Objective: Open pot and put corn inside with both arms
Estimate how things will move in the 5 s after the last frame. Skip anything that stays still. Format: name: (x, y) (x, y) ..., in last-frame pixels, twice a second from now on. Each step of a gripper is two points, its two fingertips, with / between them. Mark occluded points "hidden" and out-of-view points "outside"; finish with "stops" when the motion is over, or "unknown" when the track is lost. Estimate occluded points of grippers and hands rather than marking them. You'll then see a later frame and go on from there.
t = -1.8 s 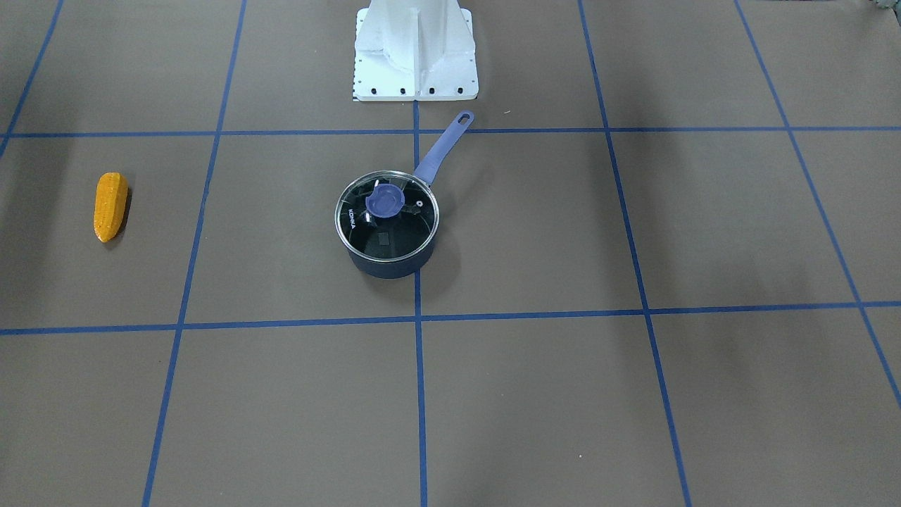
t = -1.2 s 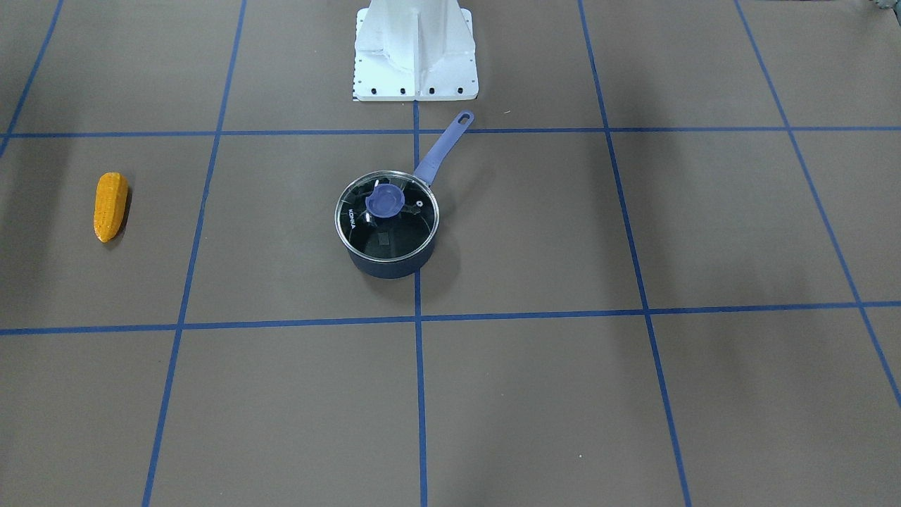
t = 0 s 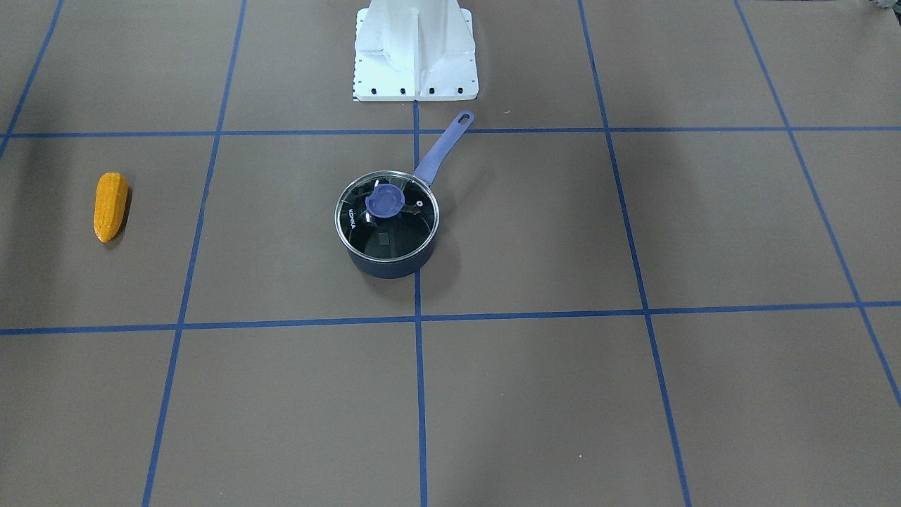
glass lid with blue knob: (387, 214) (387, 214) (387, 214) (387, 214) (387, 214) (387, 214) (385, 215) (383, 217) (383, 216) (391, 205) (490, 188)
robot's left gripper: outside outside (874, 200)/(808, 180) (671, 191)/(609, 182) (515, 187)/(455, 187) (421, 199)/(364, 204) (402, 209)/(348, 216) (404, 210)/(350, 216) (398, 212)/(360, 217) (407, 198)/(369, 201) (497, 172)/(458, 168)

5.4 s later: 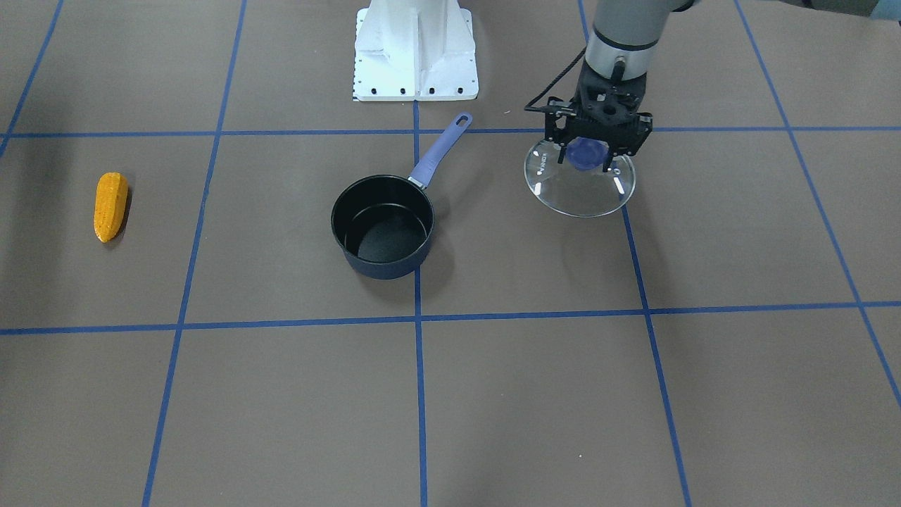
glass lid with blue knob: (580, 175) (658, 168) (681, 183) (693, 194) stops
robot's left gripper: (598, 170)/(559, 162) (681, 168)/(645, 157) (716, 179)/(683, 167) (710, 197)/(681, 182) (723, 201)/(681, 180) (802, 212)/(751, 192) outside/(889, 189) outside stops
robot's right gripper: outside outside outside outside outside outside outside outside (64, 228)/(9, 235) (115, 213)/(63, 219) (128, 210)/(85, 215)

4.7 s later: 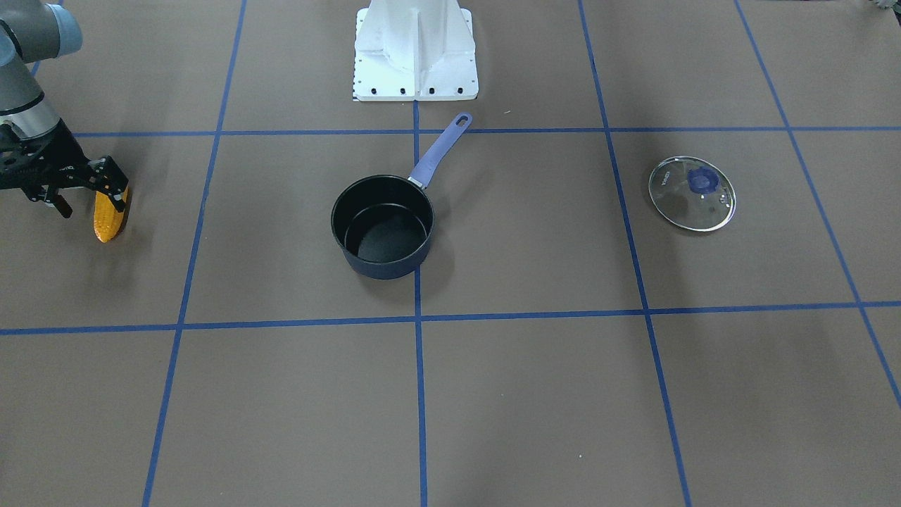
yellow corn cob: (110, 206) (110, 206) (184, 210) (264, 216) (322, 221) (359, 227) (393, 232) (403, 234) stops
robot's right gripper: (122, 211)/(72, 216) (128, 212)/(97, 216) (145, 209)/(122, 213) (241, 228)/(217, 232) (378, 220)/(354, 219) (409, 224)/(385, 222) (421, 223)/(368, 219) (354, 256)/(295, 252) (128, 294)/(53, 302) outside outside

